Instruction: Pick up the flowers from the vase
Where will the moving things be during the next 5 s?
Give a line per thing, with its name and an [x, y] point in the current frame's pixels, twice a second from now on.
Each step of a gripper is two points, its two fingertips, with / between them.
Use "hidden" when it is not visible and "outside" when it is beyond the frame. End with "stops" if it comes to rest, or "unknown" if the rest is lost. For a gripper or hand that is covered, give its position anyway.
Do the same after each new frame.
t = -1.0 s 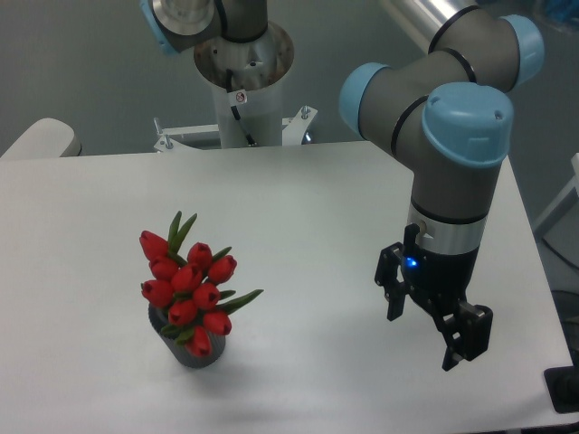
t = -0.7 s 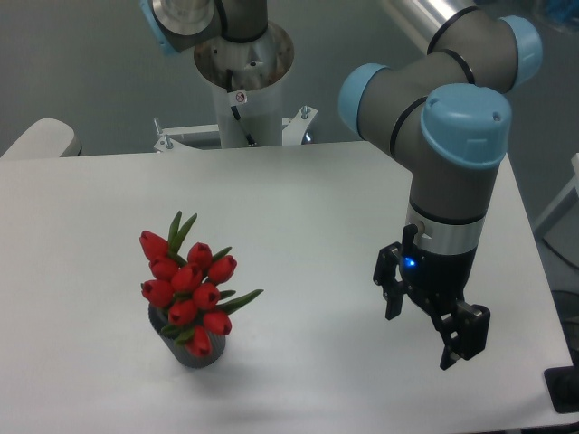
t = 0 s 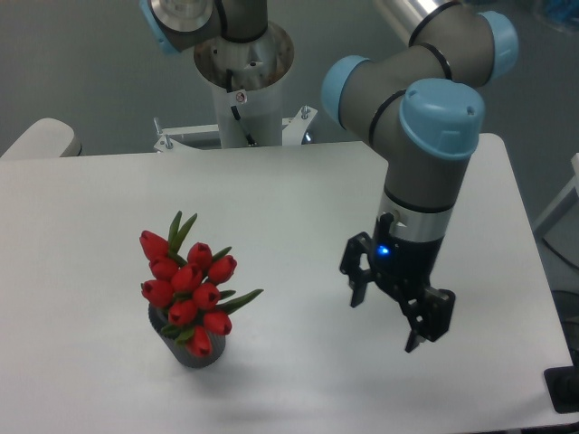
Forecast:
red tulip bouquet: [189, 288] [189, 288] [189, 288] [189, 288] [189, 288] [189, 288] [189, 288] [188, 287] [184, 283] [184, 278] [183, 269]
gripper: [412, 345]/[361, 304] [351, 324]/[299, 289] [294, 312]/[248, 274] [264, 301]/[224, 260] [227, 298]/[192, 254] [219, 304]/[185, 259] [209, 317]/[178, 270] [202, 319]/[171, 271] [188, 315]/[167, 281] [186, 312]/[172, 290] [183, 308]/[169, 287]

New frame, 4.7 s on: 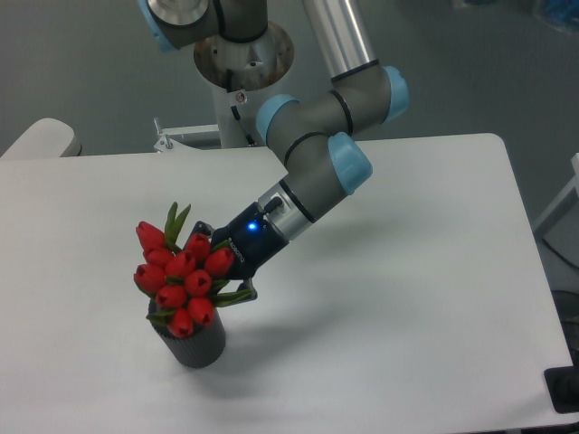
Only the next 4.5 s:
red tulip bouquet: [184, 276] [182, 264] [180, 252] [188, 234] [202, 220] [216, 210] [256, 214] [312, 240] [352, 272] [384, 297]
gripper: [185, 311]/[172, 290] [179, 300]/[163, 279] [181, 291]/[164, 270] [188, 277]/[168, 255] [201, 268]/[181, 248] [212, 259]/[190, 240] [248, 253]/[225, 235] [327, 296]/[302, 279] [370, 333]/[344, 317] [386, 335]/[361, 320]

